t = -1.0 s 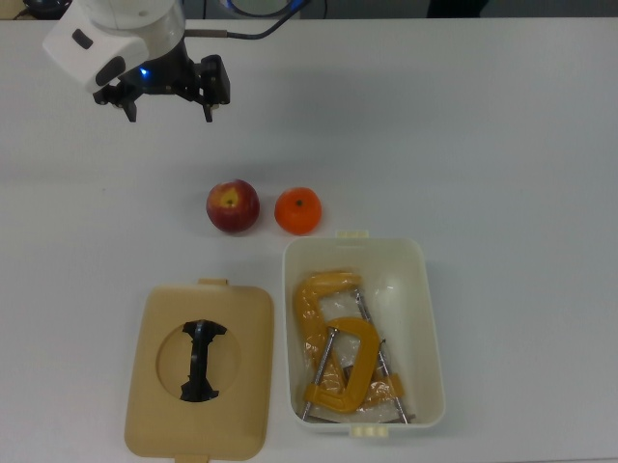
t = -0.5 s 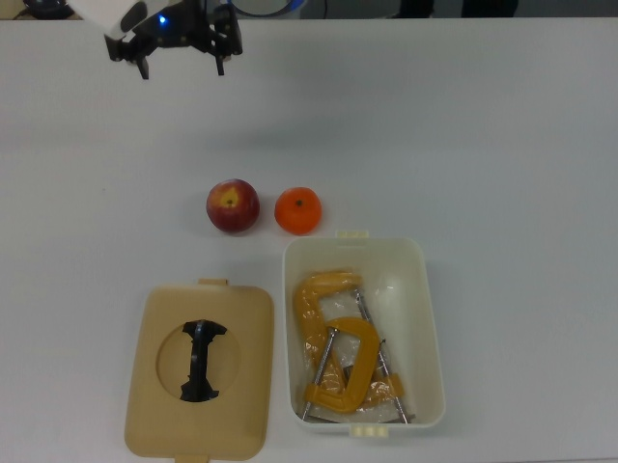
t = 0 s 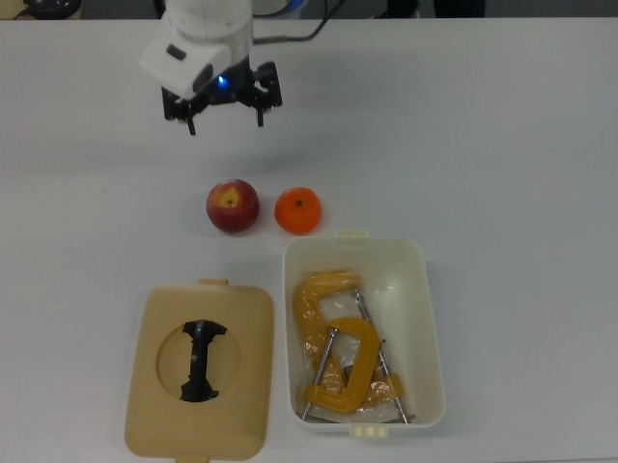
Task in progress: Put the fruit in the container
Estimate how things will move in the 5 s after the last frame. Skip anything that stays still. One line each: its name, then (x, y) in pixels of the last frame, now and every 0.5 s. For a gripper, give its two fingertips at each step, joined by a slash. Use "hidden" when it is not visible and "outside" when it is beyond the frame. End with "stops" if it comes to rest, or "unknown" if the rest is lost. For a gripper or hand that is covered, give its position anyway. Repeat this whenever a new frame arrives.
red apple: (233, 206) (233, 206) (228, 209) (222, 215) (241, 230) (313, 266) (330, 296) (317, 297) stops
orange mandarin: (298, 210) (298, 210) (298, 210) (298, 210) (298, 210) (298, 210) (298, 210) (298, 210) (298, 210) (297, 211) (284, 211)
gripper: (195, 129)/(257, 122) (203, 183)/(259, 175) (200, 204)/(253, 195) (189, 210)/(240, 204) (214, 219)/(275, 212) (270, 249)/(337, 241) (258, 199)/(321, 192) (260, 180)/(317, 169) (269, 196)/(322, 184) (270, 209)/(315, 197) (258, 209)/(300, 200)

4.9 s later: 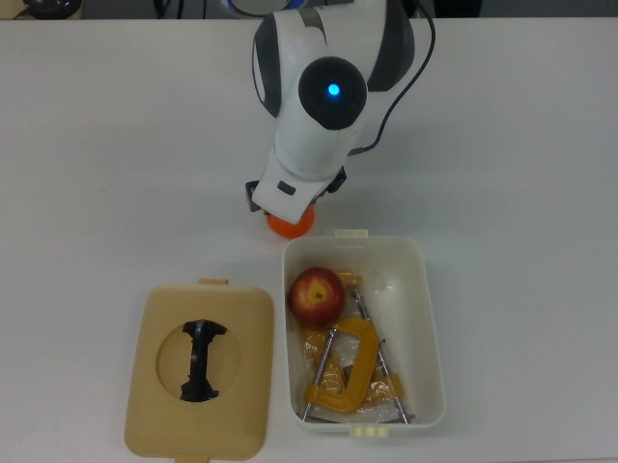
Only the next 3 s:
orange mandarin: (291, 214) (273, 210) (304, 244) (312, 258) (317, 266) stops
gripper: (268, 210)/(309, 201) (241, 193)/(291, 186) (280, 239)/(334, 234) (278, 223)/(345, 216) (203, 137)/(272, 133) (184, 138)/(251, 135) (184, 138)/(251, 135)

